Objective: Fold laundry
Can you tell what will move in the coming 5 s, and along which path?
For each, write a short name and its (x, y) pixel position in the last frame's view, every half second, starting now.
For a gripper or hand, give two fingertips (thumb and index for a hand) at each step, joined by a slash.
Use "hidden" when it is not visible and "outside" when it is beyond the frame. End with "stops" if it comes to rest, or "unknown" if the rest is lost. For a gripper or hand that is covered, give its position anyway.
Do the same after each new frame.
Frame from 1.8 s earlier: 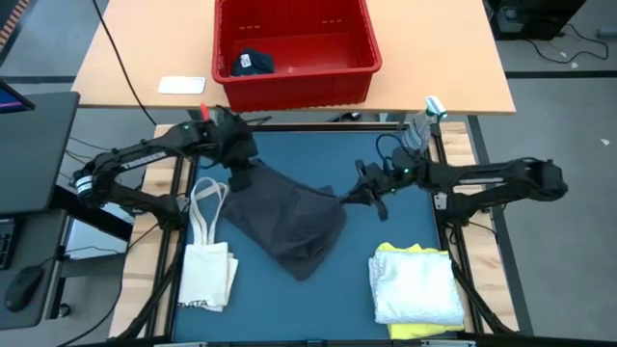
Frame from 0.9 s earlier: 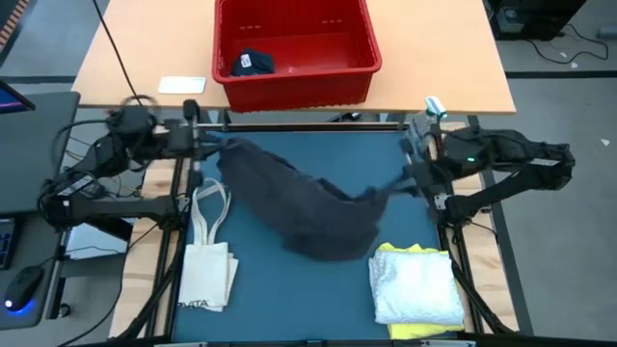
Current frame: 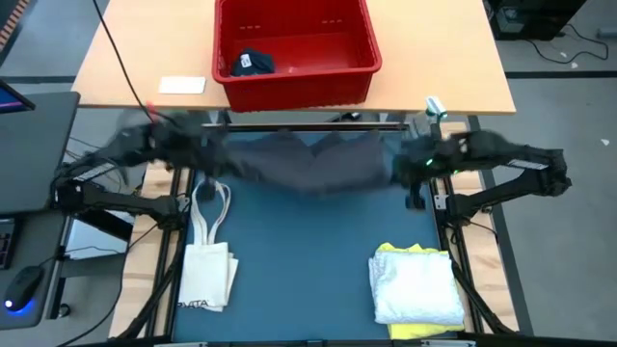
dark grey shorts: (307, 164) (308, 202) (310, 214) (310, 214) (310, 214) (310, 214) (309, 216) (303, 221) (289, 217) (290, 200) (290, 200)
robot's left gripper: (244, 173)/(244, 174) (257, 244)/(257, 245) (264, 232)/(263, 241) (257, 198)/(262, 206) (221, 173)/(235, 177) (229, 163)/(242, 165) (242, 174)/(242, 174) (219, 180)/(219, 180) (199, 189)/(199, 189) (207, 188)/(207, 189) (220, 176)/(220, 176)
robot's right gripper: (386, 183)/(386, 182) (383, 251)/(382, 248) (367, 233)/(368, 228) (347, 203)/(350, 200) (313, 202)/(315, 201) (311, 211)/(314, 210) (297, 237)/(300, 235) (335, 235)/(336, 235) (344, 213)/(344, 212) (336, 170)/(336, 170) (294, 249)/(295, 245)

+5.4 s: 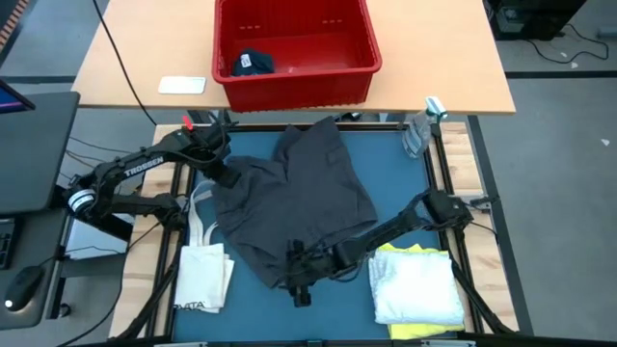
dark grey shorts: (290, 200) (292, 200) (301, 212) (323, 212) (339, 203) (339, 203) (339, 203) (340, 203) (340, 202) (340, 202) (329, 201)
robot's left gripper: (225, 178)/(225, 179) (224, 178)/(225, 178) (221, 194)/(221, 194) (255, 181)/(255, 181) (306, 136)/(306, 136) (319, 133)/(321, 135) (292, 134)/(298, 143) (296, 139)/(302, 147) (297, 166)/(307, 171) (297, 178)/(308, 180) (291, 182)/(291, 183)
robot's right gripper: (279, 287)/(278, 269) (272, 287)/(272, 271) (305, 288)/(305, 287) (324, 292)/(325, 291) (361, 258)/(362, 257) (390, 229)/(391, 229) (385, 238)/(398, 239) (403, 219)/(415, 218) (383, 201)/(391, 196) (378, 192)/(385, 186) (374, 184)/(380, 180)

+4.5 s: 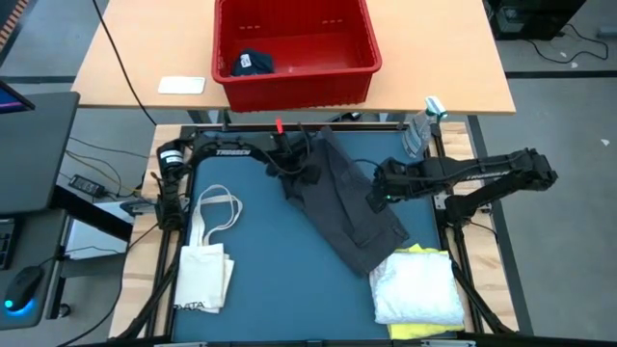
dark grey shorts: (340, 202) (329, 201) (319, 200) (316, 203) (318, 207) (318, 207) (315, 205) (303, 201) (287, 199) (290, 202) (300, 207)
robot's left gripper: (297, 178)/(308, 180) (291, 182)/(291, 183) (264, 179)/(264, 179) (232, 192)/(239, 195) (289, 207)/(289, 218) (317, 251)/(310, 267) (326, 254)/(320, 268) (303, 250)/(303, 252) (286, 253)/(285, 257) (288, 253)/(286, 257) (296, 263)/(296, 265)
robot's right gripper: (378, 192)/(385, 186) (374, 184)/(380, 180) (353, 200)/(354, 199) (354, 219)/(354, 218) (354, 205)/(355, 200) (366, 234)/(362, 219) (377, 248)/(371, 232) (361, 244)/(357, 227) (346, 257)/(340, 241) (338, 239)/(335, 230) (353, 259)/(352, 258)

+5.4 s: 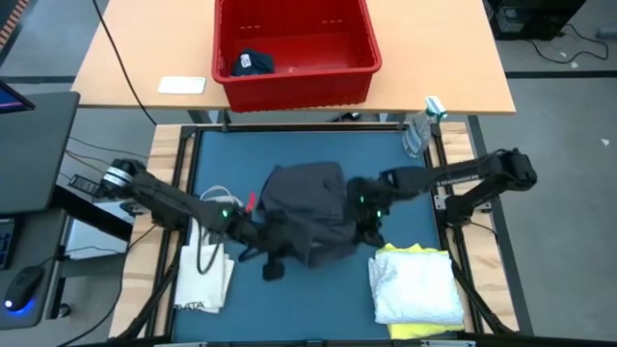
dark grey shorts: (308, 212) (292, 179) (276, 164) (273, 162) (282, 165) (301, 186) (314, 203) (320, 207) (316, 200) stops
robot's left gripper: (296, 249)/(296, 251) (277, 184)/(279, 186) (250, 150)/(253, 151) (248, 143)/(255, 143) (243, 148)/(250, 149) (275, 167)/(281, 171) (286, 182)/(291, 185) (313, 185)/(318, 189) (301, 175)/(306, 177) (281, 174)/(294, 178) (285, 182)/(299, 186)
robot's right gripper: (355, 246)/(354, 244) (322, 170)/(323, 169) (298, 128)/(304, 124) (281, 152)/(287, 147) (295, 170)/(299, 167) (320, 201)/(323, 196) (341, 230)/(344, 226) (350, 201)/(355, 198) (352, 209)/(361, 208) (352, 213)/(367, 217) (350, 202)/(364, 210)

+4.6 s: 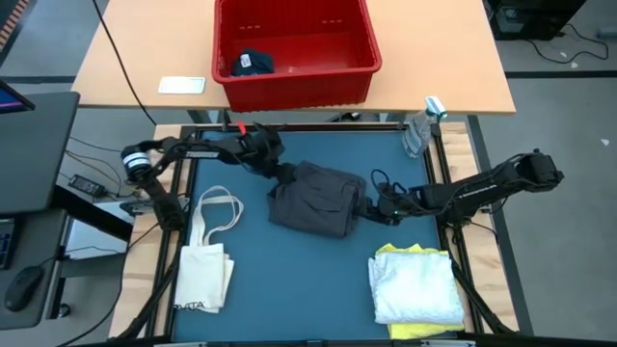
dark grey shorts: (316, 200) (317, 200) (314, 203) (317, 204) (345, 218) (386, 240) (426, 262) (423, 269) (420, 275) (417, 281) (417, 281)
robot's left gripper: (281, 175)/(295, 180) (291, 182)/(303, 187) (297, 193)/(303, 195) (306, 196)/(307, 196) (327, 203)/(328, 203) (385, 245)/(386, 245) (393, 265)/(395, 265) (389, 276)/(390, 276) (388, 283)/(389, 284) (387, 284)/(389, 285) (391, 276)/(393, 277)
robot's right gripper: (351, 212)/(366, 217) (350, 200)/(363, 208) (333, 206)/(344, 211) (331, 205)/(333, 205) (376, 219)/(376, 220) (442, 250)/(443, 251) (449, 252)/(450, 252) (448, 250)/(454, 255) (433, 243)/(437, 246) (459, 245)/(459, 247) (417, 248)/(417, 246)

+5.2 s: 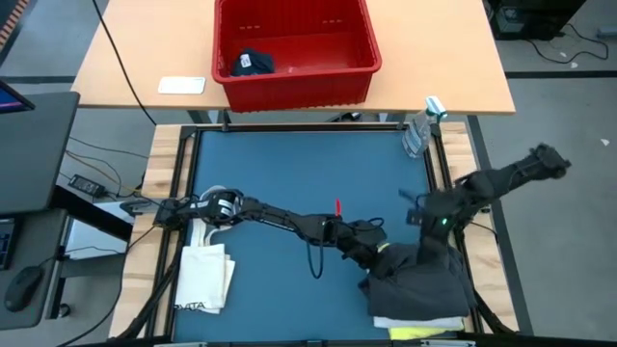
red plastic basket: (296, 50) (296, 50) (296, 50) (296, 50) (296, 50) (296, 50) (296, 50) (296, 50) (297, 50) (295, 56) (293, 74)
navy garment with white label: (253, 65) (253, 65) (253, 65) (253, 65) (253, 65) (253, 65) (253, 65) (253, 65) (253, 65) (251, 69) (251, 96)
human hand: outside outside outside outside outside outside outside outside (268, 307)/(249, 288) (260, 307)/(243, 286) (247, 303)/(232, 285)
robot's left gripper: (391, 271)/(394, 273) (387, 269)/(393, 273) (390, 269)/(394, 271) (384, 268)/(389, 271) (399, 250)/(399, 256) (394, 269)/(396, 274) (395, 260)/(398, 264) (371, 176)/(374, 182) (302, 68)/(308, 71) (284, 74)/(289, 76) (276, 97)/(279, 99)
robot's right gripper: (418, 265)/(418, 262) (427, 300)/(427, 295) (421, 299)/(421, 295) (423, 299)/(423, 297) (432, 286)/(432, 282) (438, 269)/(439, 266) (439, 272)/(440, 269) (409, 223)/(408, 219) (372, 163)/(374, 162) (338, 118)/(339, 118) (344, 109)/(346, 109)

